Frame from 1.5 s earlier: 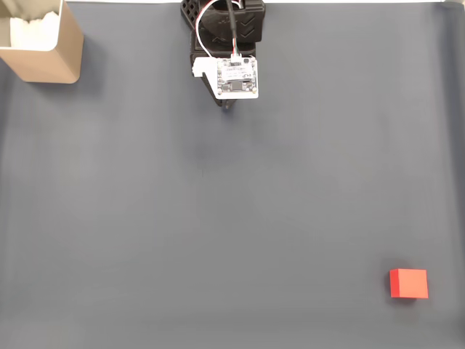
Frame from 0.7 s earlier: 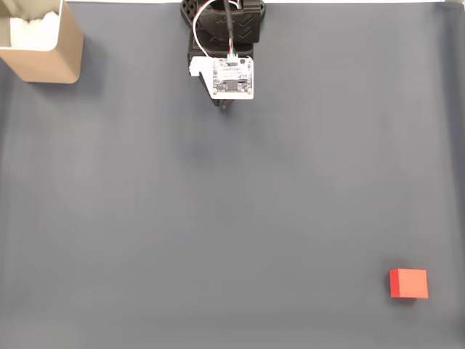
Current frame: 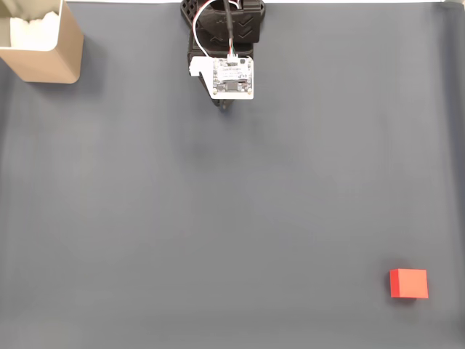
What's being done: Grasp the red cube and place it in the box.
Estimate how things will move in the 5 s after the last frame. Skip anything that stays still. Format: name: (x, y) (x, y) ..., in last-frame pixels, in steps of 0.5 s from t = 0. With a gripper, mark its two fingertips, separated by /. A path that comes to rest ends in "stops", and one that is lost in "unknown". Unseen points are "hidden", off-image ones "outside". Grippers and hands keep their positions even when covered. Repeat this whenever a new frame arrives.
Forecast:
black robot gripper: (217, 105)/(224, 108) (217, 113)/(224, 116) (217, 121)/(225, 123) (224, 124)/(233, 127) (240, 133)/(250, 135) (273, 159)/(284, 159) (308, 189)/(321, 188) (344, 220)/(357, 216) (359, 254)/(399, 234) (368, 277)/(424, 247) (386, 287)/(439, 253)

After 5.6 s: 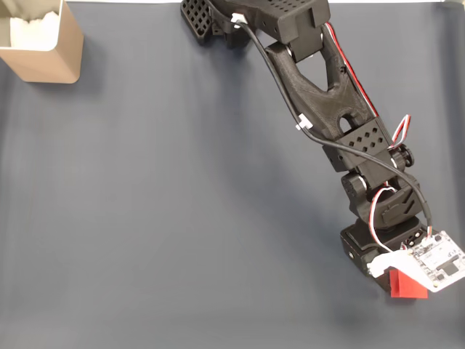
red cube: (408, 284) (414, 282) (420, 280) (421, 279) (422, 279) (421, 278) (395, 266) (355, 247) (282, 234) (202, 223) (122, 191)
black robot gripper: (389, 292)/(439, 258) (398, 290)/(445, 256) (408, 289)/(451, 254) (409, 288)/(449, 256) (408, 287)/(446, 259) (407, 286)/(436, 268) (380, 272)/(410, 256) (336, 251)/(370, 238) (264, 235)/(301, 232) (184, 220)/(225, 228) (106, 182)/(144, 201)

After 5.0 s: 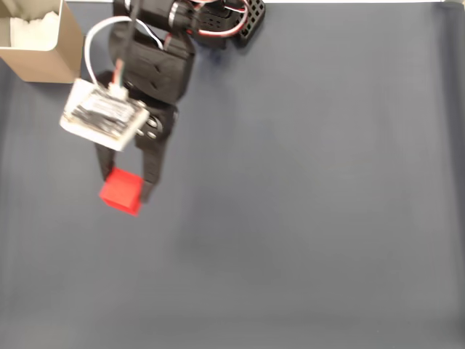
red cube: (122, 191) (58, 136) (31, 87) (15, 50) (16, 31) (16, 11) (21, 14) (29, 31) (36, 48) (39, 47) (40, 43)
black robot gripper: (106, 182)/(144, 201) (46, 119)/(73, 151) (21, 68)/(38, 103) (6, 32)/(15, 64) (8, 19)/(14, 42) (10, 5)/(13, 20) (10, 0)/(14, 16) (9, 0)/(17, 25) (7, 0)/(19, 35) (7, 0)/(18, 33) (7, 0)/(15, 29)

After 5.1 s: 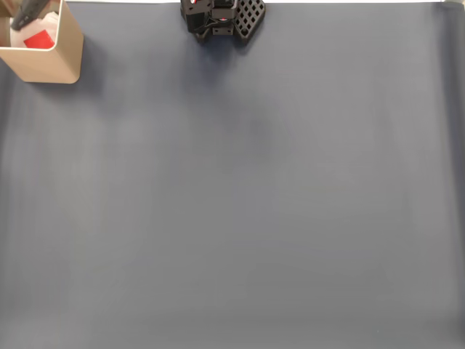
black robot gripper: (7, 0)/(15, 28) (65, 67)/(74, 86) (124, 134)/(134, 144) (181, 166)/(191, 169) (218, 146)/(227, 148) (223, 132)/(231, 134) (222, 121)/(230, 124) (222, 112)/(229, 115) (222, 109)/(228, 112) stops

